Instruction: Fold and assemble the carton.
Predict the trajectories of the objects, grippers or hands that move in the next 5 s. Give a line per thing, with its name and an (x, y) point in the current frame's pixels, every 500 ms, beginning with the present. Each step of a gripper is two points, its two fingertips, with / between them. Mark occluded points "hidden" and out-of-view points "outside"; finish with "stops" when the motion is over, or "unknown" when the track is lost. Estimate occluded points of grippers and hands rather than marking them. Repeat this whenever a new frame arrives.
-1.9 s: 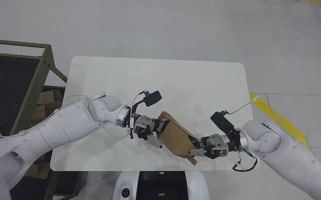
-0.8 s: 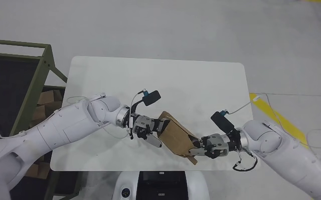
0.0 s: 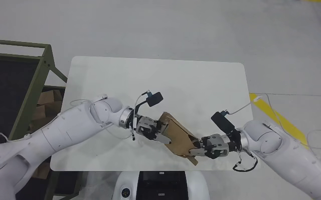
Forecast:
brown cardboard carton: (177, 137) (174, 131) (172, 128) (170, 127) (168, 125) (170, 124) (172, 123) (173, 122) (172, 121) (170, 124) (166, 122)
robot's left gripper: (174, 132)/(169, 144) (173, 137)/(173, 137) (173, 135)/(173, 135) (169, 131)/(169, 131) (169, 130)/(169, 130) (174, 130)/(174, 131) (174, 128)/(174, 129) (172, 124)/(172, 124) (169, 123)/(169, 123) (167, 122)/(167, 122) (160, 120)/(160, 120)
robot's right gripper: (188, 152)/(188, 152) (188, 152)/(188, 152) (190, 153)/(187, 145) (204, 164)/(189, 134) (204, 178)/(185, 143) (205, 188)/(181, 148) (207, 185)/(183, 145) (218, 167)/(196, 131) (218, 161)/(199, 130) (212, 164)/(199, 127) (195, 162)/(201, 121)

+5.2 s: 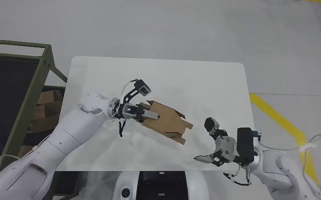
brown cardboard carton: (165, 121) (167, 123) (167, 124) (168, 126) (168, 128) (167, 129) (167, 129) (168, 128) (168, 128) (167, 129) (163, 130)
robot's left gripper: (160, 117)/(160, 117) (165, 119)/(165, 118) (165, 121)/(165, 121) (166, 123)/(166, 123) (168, 125)/(168, 125) stops
robot's right gripper: (194, 161)/(202, 121) (183, 152)/(203, 117) (177, 146)/(201, 114) (176, 139)/(201, 111) (174, 139)/(199, 111) (168, 140)/(193, 111) (170, 142)/(193, 112) (175, 154)/(192, 119) (172, 161)/(186, 123) (170, 168)/(181, 128) (170, 151)/(177, 133)

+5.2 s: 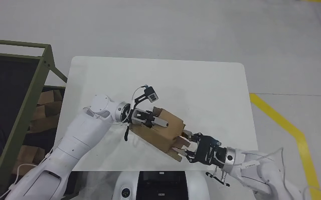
brown cardboard carton: (161, 130) (168, 130) stops
robot's right gripper: (171, 149)/(178, 131) (175, 146)/(183, 129) (173, 143)/(179, 131) (173, 137)/(174, 134) (170, 135)/(170, 134) (171, 133)/(171, 132) (185, 133)/(185, 132) (179, 135)/(179, 135) (173, 135)/(173, 135) (168, 133)/(168, 132) (166, 132)/(166, 131)

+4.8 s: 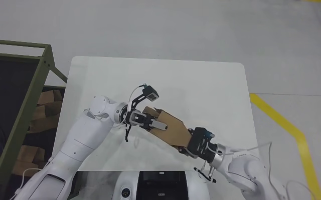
brown cardboard carton: (169, 129) (169, 128) (167, 126) (166, 120) (166, 117) (168, 120) stops
robot's left gripper: (168, 128)/(167, 128) (167, 127)/(167, 127) (165, 125)/(164, 125) (163, 118)/(163, 118) (165, 118)/(164, 118) (167, 121)/(167, 121) (169, 123)/(169, 123) stops
robot's right gripper: (166, 132)/(167, 132) (168, 131)/(169, 131) (178, 133)/(178, 133) (194, 141)/(199, 129) (195, 155)/(208, 121) (192, 144)/(195, 122) (189, 143)/(189, 122) (191, 149)/(188, 126) (187, 142)/(185, 130) (189, 137)/(187, 126) (187, 134)/(186, 126)

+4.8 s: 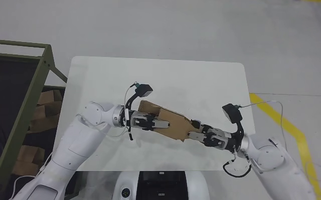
robot's right gripper: (188, 135)/(186, 126) (186, 132)/(185, 125) (188, 129)/(186, 123) (186, 136)/(184, 127) (198, 130)/(196, 122) (189, 135)/(185, 125) (196, 138)/(186, 128) (194, 141)/(182, 131) (193, 136)/(185, 128) (201, 135)/(190, 125) (195, 136)/(185, 125)

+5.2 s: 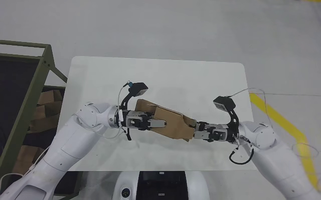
robot's right gripper: (194, 136)/(183, 127) (193, 139)/(180, 129) (198, 141)/(180, 128) (190, 137)/(181, 129) (187, 134)/(179, 128) (186, 129)/(180, 124) (183, 130)/(178, 124) (180, 130)/(177, 123) (178, 131)/(176, 122) (175, 130)/(177, 120) (176, 127)/(180, 118)

